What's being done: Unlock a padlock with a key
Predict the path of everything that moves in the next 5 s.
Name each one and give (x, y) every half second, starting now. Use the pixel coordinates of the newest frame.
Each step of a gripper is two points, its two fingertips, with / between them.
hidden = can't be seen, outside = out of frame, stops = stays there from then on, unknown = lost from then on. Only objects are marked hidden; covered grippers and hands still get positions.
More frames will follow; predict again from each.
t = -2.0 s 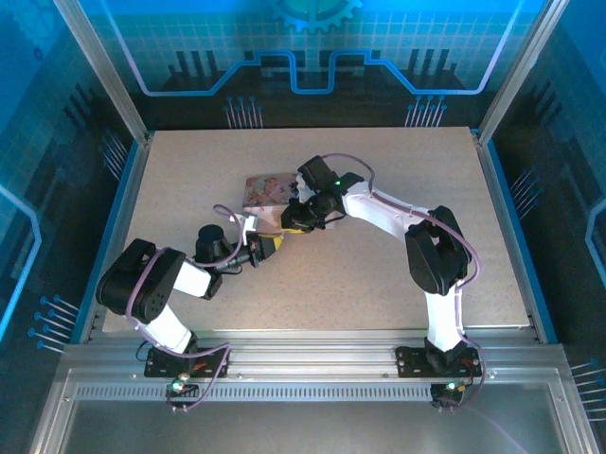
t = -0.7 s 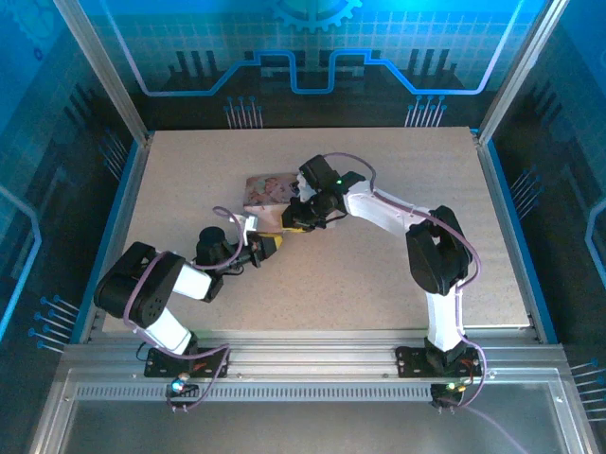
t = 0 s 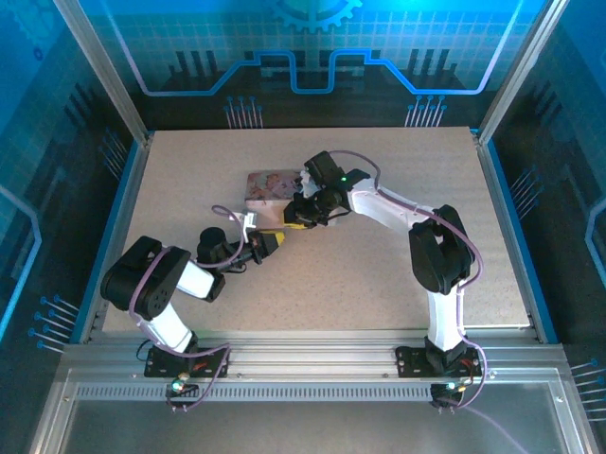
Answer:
small silver keys on a ring: (286, 233) (283, 230) (278, 232) (275, 230) (273, 225) (271, 219) (269, 216) (268, 215) (267, 214) (269, 216) (273, 216)
robot's left gripper: (279, 230)/(279, 230) (277, 227)/(277, 227) (277, 227)/(277, 227) (262, 231)/(262, 231) (254, 222)/(254, 222) (259, 212)/(259, 212) (259, 205)/(259, 205) (259, 203)/(259, 203) (260, 203)/(260, 203) (261, 204)/(261, 204) (258, 212)/(263, 211)
robot's right gripper: (287, 223)/(291, 225) (291, 229)/(295, 231) (293, 231)/(296, 232) (292, 238)/(301, 241) (294, 233)/(306, 236) (283, 213)/(290, 214) (276, 219)/(281, 219) (272, 214)/(278, 215) (271, 212)/(277, 213) (272, 208)/(273, 208) (280, 205)/(280, 205)

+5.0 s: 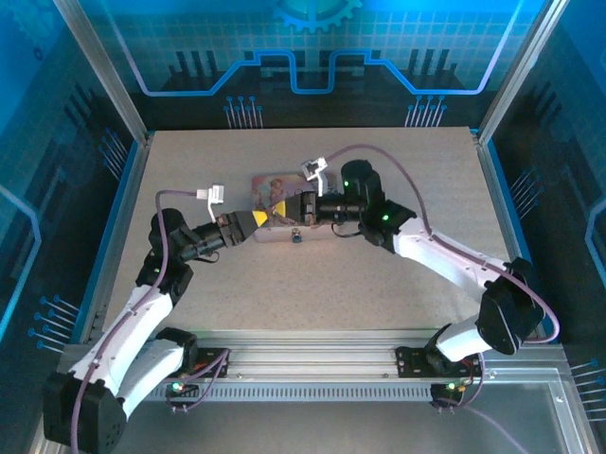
small silver keys on a ring: (273, 216) (284, 233) (282, 250) (282, 249) (283, 249) (286, 246) (287, 241) (285, 234) (279, 234) (278, 249) (279, 246)
robot's left gripper: (258, 212)/(262, 210) (261, 222)/(267, 228) (274, 227)/(276, 235) (280, 239)/(282, 246) (283, 243)/(283, 243) (282, 238)/(282, 238) (279, 229)/(279, 229) (278, 225)/(278, 225) (268, 232)/(275, 239) (273, 231)/(277, 238) (276, 231)/(278, 237)
robot's right gripper: (279, 205)/(279, 205) (290, 230)/(290, 230) (287, 242)/(287, 242) (285, 243)/(285, 243) (285, 244)/(285, 244) (284, 232)/(291, 227) (288, 227)/(295, 226) (285, 219)/(285, 219) (281, 220)/(281, 220) (281, 235)/(281, 235) (281, 234)/(281, 234)

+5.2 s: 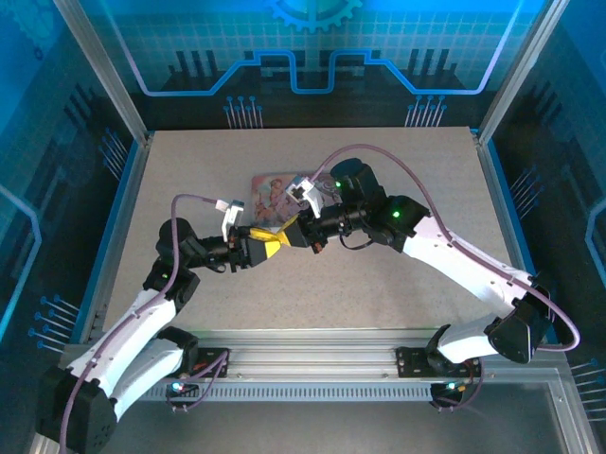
small silver keys on a ring: (279, 245) (281, 246) (282, 247) (269, 251) (265, 258) (265, 259) (265, 259) (267, 261) (273, 262) (278, 258) (281, 252)
robot's left gripper: (276, 232)/(278, 237) (278, 235)/(278, 236) (277, 237)/(277, 237) (260, 247)/(260, 247) (256, 255)/(256, 255) (256, 257)/(256, 257) (256, 257)/(256, 257) (258, 258)/(258, 258) (267, 257)/(267, 257) (272, 253)/(272, 253) (274, 249)/(274, 249)
robot's right gripper: (281, 233)/(281, 233) (281, 231)/(281, 231) (279, 228)/(290, 220) (303, 235)/(322, 233) (297, 238)/(315, 237) (292, 233)/(310, 233) (296, 230)/(303, 231) (299, 232)/(302, 232) (296, 231)/(299, 231) (291, 228)/(294, 229) (294, 223)/(296, 224)

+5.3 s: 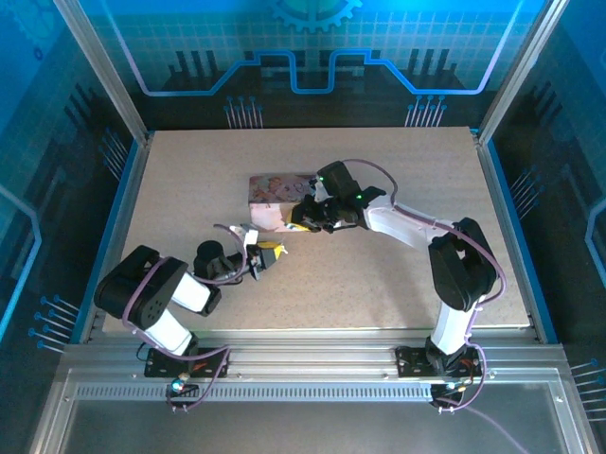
small blue padlock: (293, 223) (292, 223) (292, 223) (292, 224) (293, 225) (293, 226) (293, 232) (293, 241) (293, 248) stops
small silver keys on a ring: (283, 249) (285, 240) (286, 236) (287, 236) (290, 234) (291, 234) hidden hidden hidden (294, 260) (292, 261)
robot's left gripper: (277, 243)/(277, 243) (279, 236)/(279, 236) (280, 232)/(280, 232) (282, 232)/(282, 232) (283, 231)/(283, 231) (285, 228)/(285, 228) (283, 241)/(283, 241) (283, 254)/(283, 254) (286, 260)/(286, 260) stops
robot's right gripper: (294, 221)/(296, 222) (294, 220)/(296, 221) (293, 220)/(295, 222) (294, 221)/(296, 222) (295, 222)/(297, 224) (294, 222)/(296, 223) (292, 233)/(295, 234) (293, 244)/(296, 245) (289, 244)/(300, 249) (289, 244)/(304, 251) (292, 251)/(304, 255)

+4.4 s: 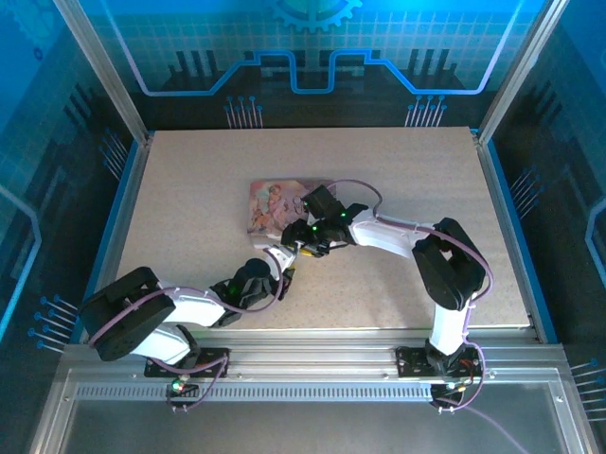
pink tin box: (292, 213) (293, 213) (293, 213) (292, 212) (294, 209) (294, 208) (297, 207) (301, 206) (305, 207) (308, 209) (312, 214)
robot's left gripper: (288, 262)/(288, 262) (286, 263)/(286, 263) (286, 263)/(286, 263) (277, 256)/(289, 264) (251, 246)/(267, 251) (246, 246)/(261, 248) stops
robot's right gripper: (287, 243)/(302, 250) (290, 251)/(305, 255) (299, 252)/(299, 252) (299, 253)/(299, 253) (298, 250)/(298, 250) (294, 247)/(294, 247) (299, 249)/(299, 249) (306, 245)/(306, 245) (311, 239)/(311, 239) (311, 236)/(311, 236) (333, 249)/(333, 249)

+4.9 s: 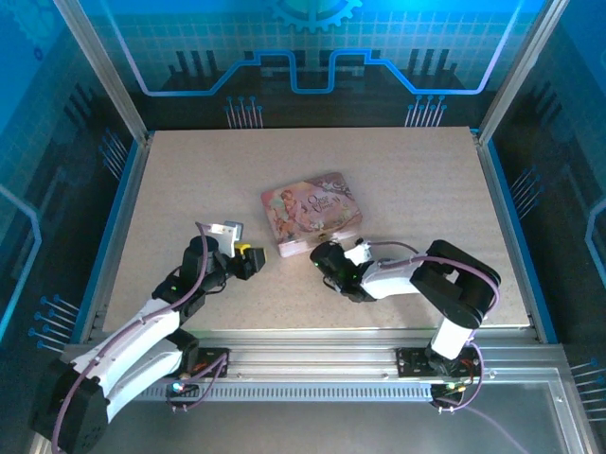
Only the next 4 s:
small blue padlock: hidden hidden hidden (343, 260) (347, 262) (354, 265) (361, 268) stops
small silver keys on a ring: hidden hidden hidden (345, 273) (350, 275) (358, 277) (366, 279) stops
robot's left gripper: (243, 245)/(258, 248) (241, 247)/(257, 250) (240, 249)/(256, 252) (239, 238)/(256, 241) (247, 247)/(264, 249) (268, 250)/(285, 255) (264, 246)/(283, 250) (234, 221)/(266, 228) (196, 223)/(230, 224)
robot's right gripper: (334, 250)/(334, 250) (334, 242)/(334, 242) (345, 247)/(345, 247) (346, 247)/(346, 247) (365, 266)/(365, 266) (370, 270)/(371, 270) (371, 265)/(386, 267) (376, 234)/(407, 236) (412, 228)/(447, 233)

